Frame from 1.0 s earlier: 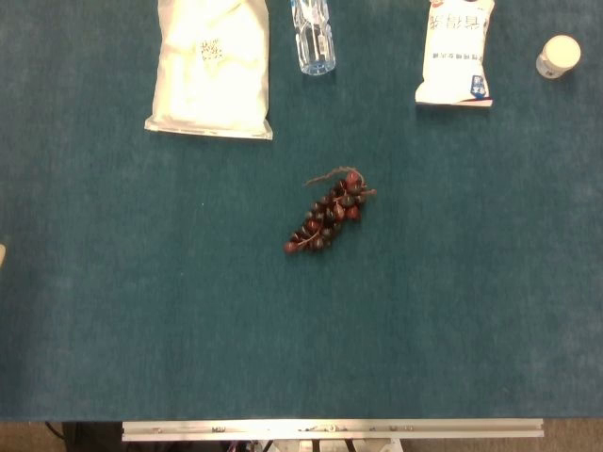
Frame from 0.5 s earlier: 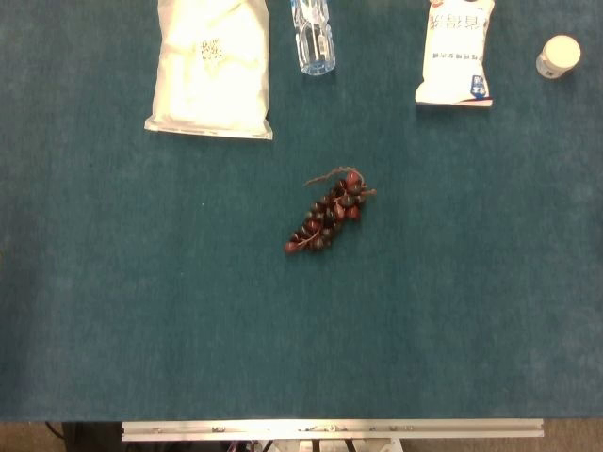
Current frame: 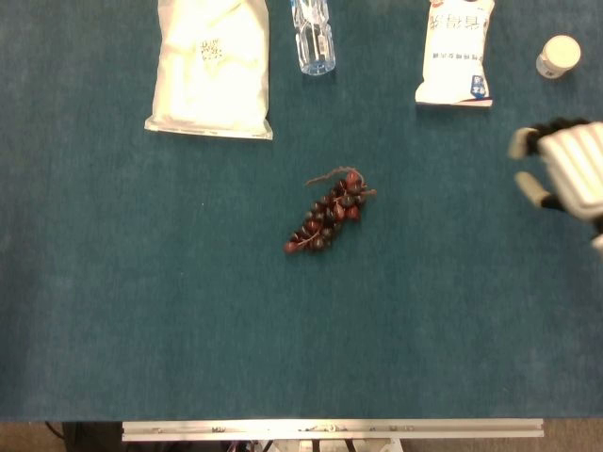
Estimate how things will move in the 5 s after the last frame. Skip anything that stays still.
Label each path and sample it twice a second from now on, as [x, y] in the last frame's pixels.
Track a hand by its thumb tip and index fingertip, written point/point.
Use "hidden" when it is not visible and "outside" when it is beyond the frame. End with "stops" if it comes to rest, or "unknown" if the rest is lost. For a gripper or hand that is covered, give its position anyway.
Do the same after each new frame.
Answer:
bunch of dark red grapes: [329, 214] [329, 214] [329, 214] [326, 214] [327, 216] [327, 216] [325, 216] [325, 217] [323, 219] [319, 221] [318, 222]
right hand: [520, 177]/[514, 153] [422, 169]/[412, 152] [359, 179]/[343, 163] [347, 182]/[334, 171] [354, 185]/[338, 170] [361, 193]/[347, 182] [354, 193]/[346, 186] [354, 195]/[345, 188] [350, 199]/[342, 192] [345, 202]/[337, 195] [349, 204]/[341, 196]

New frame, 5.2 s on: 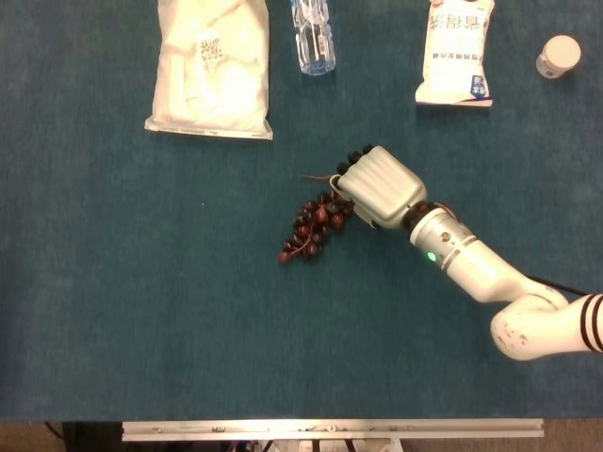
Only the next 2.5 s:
right hand: [353, 204]/[344, 197] [343, 204]/[334, 197] [347, 202]/[338, 194] [351, 199]/[340, 189] [501, 160]/[495, 141] outside

